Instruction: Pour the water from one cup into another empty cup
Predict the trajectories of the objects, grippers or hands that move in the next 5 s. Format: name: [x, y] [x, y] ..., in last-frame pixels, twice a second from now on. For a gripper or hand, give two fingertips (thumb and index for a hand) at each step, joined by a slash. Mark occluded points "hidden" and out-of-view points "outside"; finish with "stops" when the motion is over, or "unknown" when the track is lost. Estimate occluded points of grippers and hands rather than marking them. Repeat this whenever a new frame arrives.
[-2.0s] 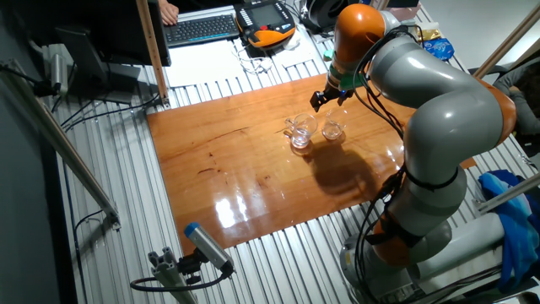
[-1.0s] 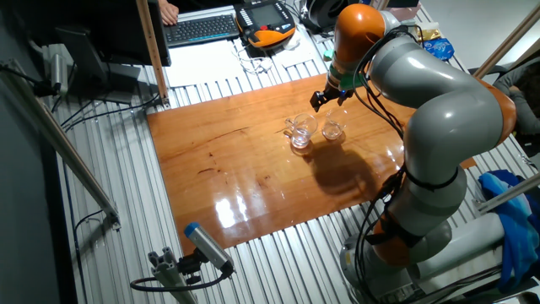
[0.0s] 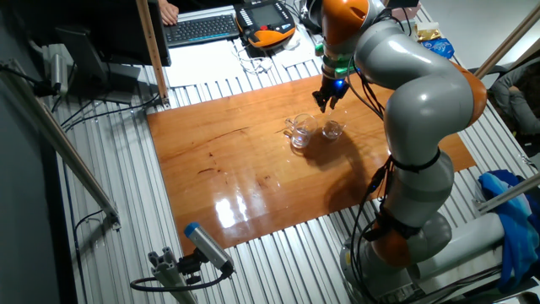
hand on the right: outside outside outside outside outside outside outside [474, 73]/[470, 71] [487, 76]/[483, 73] outside outside

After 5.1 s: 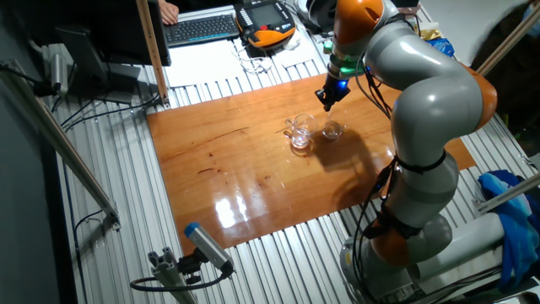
hand on the right: outside outside [364, 113]/[353, 105] [344, 131]/[327, 117] [344, 130]/[326, 118] [345, 130]/[326, 119] [356, 121]/[339, 111] [413, 76]/[404, 68] [447, 58]/[443, 51] [454, 62]/[449, 57] [454, 70]/[448, 66]
gripper: [325, 109]/[325, 109] [318, 111]/[325, 111] [309, 116]/[317, 116] [299, 121]/[307, 121] [290, 124]/[302, 125] [288, 127]/[300, 127] [288, 127]/[300, 126] [290, 127]/[297, 126] stops

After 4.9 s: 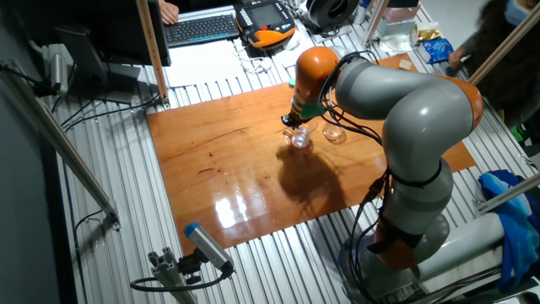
clear glass mug with large handle: [301, 131] [300, 132] [302, 131] [306, 130] [314, 127] [321, 123] [320, 123] [320, 122] [320, 122] [316, 124] [313, 125]
hand on the right: [455, 68]/[449, 64] [449, 75]/[443, 73] [421, 90]/[411, 86] [356, 123]/[343, 115] [348, 131]/[332, 118] [349, 134]/[335, 119] [354, 131]/[340, 116] [354, 130]/[341, 114] [354, 130]/[340, 115] [349, 130]/[336, 114] [348, 129]/[334, 114]
gripper: [292, 127]/[294, 126] [294, 126]/[295, 126] [297, 126]/[298, 125] [303, 124]/[304, 124] [313, 119]/[314, 119] [320, 115]/[321, 114] [321, 112]/[322, 112] [321, 112]/[322, 112] [321, 112]/[322, 112] [314, 114]/[315, 114] [307, 118]/[308, 118]

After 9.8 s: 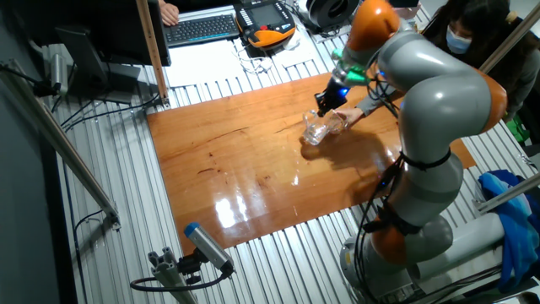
clear glass mug with large handle: [318, 127] [324, 123] [328, 120] [331, 118] stops
smaller clear glass cup: [336, 123] [339, 124] [342, 123] stops
hand on the right: [346, 127]/[332, 112] [348, 127]/[335, 113] [350, 127]/[338, 112] stops
gripper: [318, 115]/[319, 115] [325, 109]/[326, 109] [330, 106]/[331, 106] [335, 104]/[336, 104] [336, 103]/[337, 104] [337, 103]/[337, 103] stops

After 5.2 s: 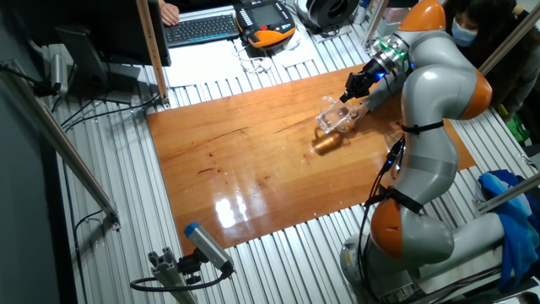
clear glass mug with large handle: [333, 115] [333, 115] [333, 115] [333, 115] [332, 115] [330, 116] [325, 118] [321, 122] [317, 126] [312, 130] [310, 130]
smaller clear glass cup: [344, 122] [344, 122] [344, 122] [344, 122] [344, 122] [343, 122] [339, 124] stops
hand on the right: [353, 125]/[341, 111] [353, 125]/[341, 111] [353, 125]/[341, 111] [353, 125]/[341, 111] [353, 125]/[341, 111] [351, 126]/[340, 112] [347, 128]/[335, 114] [343, 129]/[330, 116] [343, 129]/[329, 117] [355, 121]/[339, 111] [426, 63]/[418, 57]
gripper: [340, 100]/[340, 101] [340, 100]/[340, 101] [340, 100]/[340, 101] [340, 100]/[340, 100] [339, 99]/[339, 100] [336, 99]/[337, 100] [328, 102]/[329, 102] [323, 106]/[324, 106] [316, 111]/[318, 112] [311, 116]/[312, 116] [307, 120]/[308, 120]

